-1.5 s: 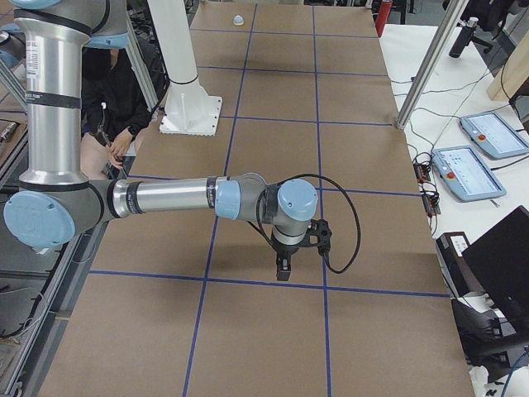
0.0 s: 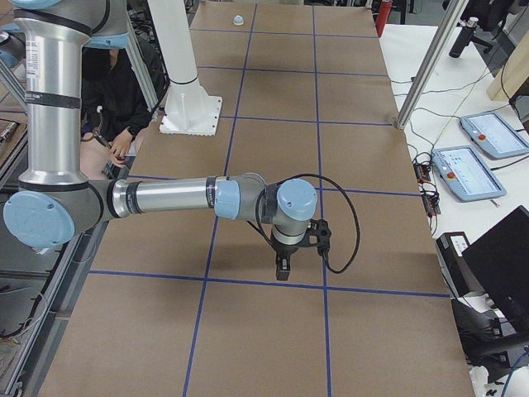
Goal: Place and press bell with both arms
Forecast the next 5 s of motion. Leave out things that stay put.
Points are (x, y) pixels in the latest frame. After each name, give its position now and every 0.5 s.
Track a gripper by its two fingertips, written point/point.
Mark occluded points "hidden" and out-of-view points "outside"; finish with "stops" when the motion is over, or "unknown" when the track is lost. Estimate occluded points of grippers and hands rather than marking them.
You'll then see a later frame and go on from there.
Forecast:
robot's left gripper: outside outside outside outside/(269, 11) (245, 9)/(258, 18) (238, 11)/(251, 16) (234, 15)/(248, 17) (234, 18)/(247, 20) (231, 20)/(243, 22) stops
robot's right gripper: (280, 245)/(280, 274) (279, 246)/(279, 276) (279, 247)/(279, 276) (281, 245)/(281, 274) (281, 244)/(281, 274) (283, 242)/(284, 271) (287, 238)/(289, 267) (290, 233)/(293, 262) stops

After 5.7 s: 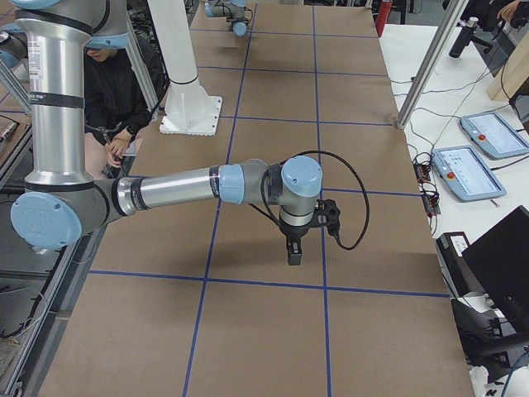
small blue and white bell: hidden hidden hidden hidden hidden (335, 36) (334, 48) (330, 71) (322, 98) (321, 107) (319, 113)
robot's left gripper: (230, 15)/(238, 17) outside/(236, 4) (237, 0)/(245, 7) (278, 3)/(285, 11) (311, 10)/(316, 19) (331, 28)/(335, 36) (335, 49)/(335, 57) (336, 80)/(334, 87) (327, 102)/(324, 108) (325, 111)/(323, 118) (323, 115)/(320, 123)

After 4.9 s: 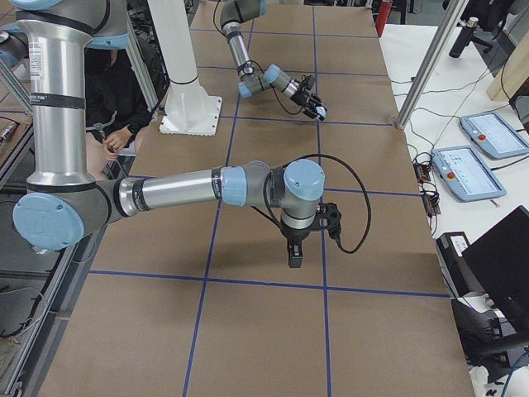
small blue and white bell: (320, 112) (316, 116) (314, 117) stops
robot's left gripper: (323, 114)/(321, 122) (321, 117)/(318, 124) (320, 115)/(316, 126) (322, 113)/(317, 124) (340, 100)/(334, 112) (351, 81)/(346, 94) (353, 74)/(347, 86) (351, 65)/(345, 76) (346, 46)/(340, 55) (338, 22)/(332, 30) (329, 3)/(321, 11)
robot's right gripper: (290, 234)/(293, 263) (290, 234)/(293, 263) (290, 234)/(293, 263) (291, 234)/(293, 263) (298, 228)/(301, 256) (331, 192)/(339, 215) (345, 149)/(348, 162) (339, 117)/(339, 118) (328, 102)/(328, 102) (323, 99)/(323, 99) (322, 102)/(322, 102)

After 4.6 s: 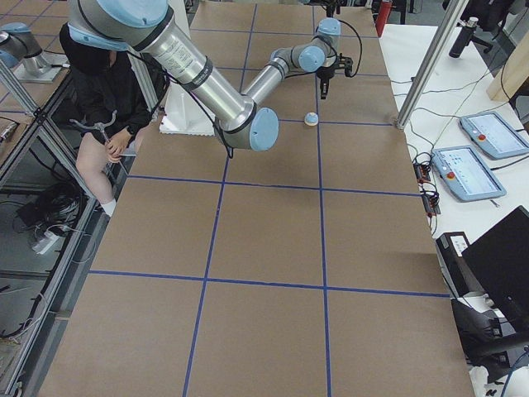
robot's left gripper: (336, 18)/(329, 26) (328, 1)/(320, 10) (326, 0)/(319, 8) (326, 0)/(318, 8) (325, 0)/(318, 9) (325, 0)/(318, 9) (325, 0)/(318, 9) outside/(318, 8) outside/(313, 7) outside/(308, 6) outside/(303, 2)
robot's right gripper: (323, 99)/(323, 99) (321, 103)/(321, 103) (318, 110)/(318, 110) (316, 113)/(316, 113) (314, 114)/(314, 114) (313, 115)/(313, 115) (313, 112)/(313, 112) (319, 102)/(319, 102) (323, 127)/(325, 136) (323, 163)/(329, 182) (301, 215)/(308, 239)

